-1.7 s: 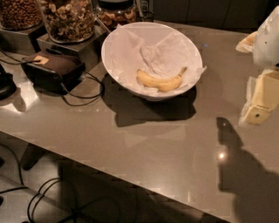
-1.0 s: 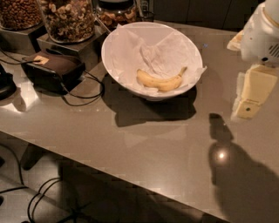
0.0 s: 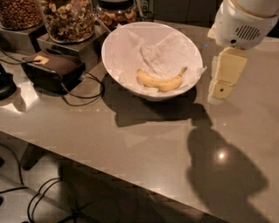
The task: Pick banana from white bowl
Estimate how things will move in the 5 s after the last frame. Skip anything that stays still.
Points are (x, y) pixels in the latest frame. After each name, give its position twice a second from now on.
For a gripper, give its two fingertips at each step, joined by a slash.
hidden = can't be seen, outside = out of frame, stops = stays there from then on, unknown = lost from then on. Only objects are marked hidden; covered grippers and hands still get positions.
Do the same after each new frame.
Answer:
robot gripper: (215, 103)/(212, 100) (191, 86)/(188, 82) (174, 76)/(172, 73) (160, 70)/(159, 67) (147, 65)/(146, 61) (148, 64)/(147, 60) (150, 64)/(149, 60) (150, 66)/(150, 61) (149, 69)/(148, 64) (153, 72)/(152, 67) (155, 75)/(154, 68)

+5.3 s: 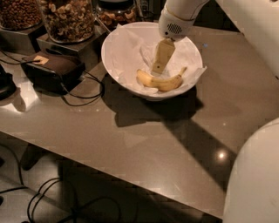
robot gripper: (156, 76)/(154, 69) (156, 78)/(155, 71) (156, 79)/(155, 72) (156, 83)/(155, 75) (155, 84)/(154, 76) (154, 85)/(154, 77) (154, 87)/(155, 78) (156, 88)/(156, 79) (157, 89)/(157, 80) (159, 90)/(159, 80) (160, 91)/(160, 81)

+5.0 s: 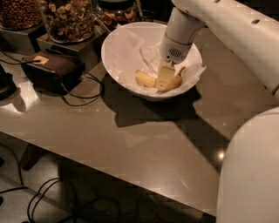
yellow banana: (161, 82) (161, 82) (160, 82) (160, 81) (161, 79) (162, 75) (163, 71) (172, 61) (182, 68) (190, 75) (192, 83)
robot gripper: (160, 91)/(160, 81) (160, 92)/(160, 81) (159, 92)/(159, 82) (159, 92)/(159, 82) (160, 90)/(160, 80) (161, 86)/(162, 76) (163, 83)/(164, 73) (173, 75)/(174, 65) (182, 82)/(183, 72) (189, 90)/(190, 79) (192, 100)/(193, 89)

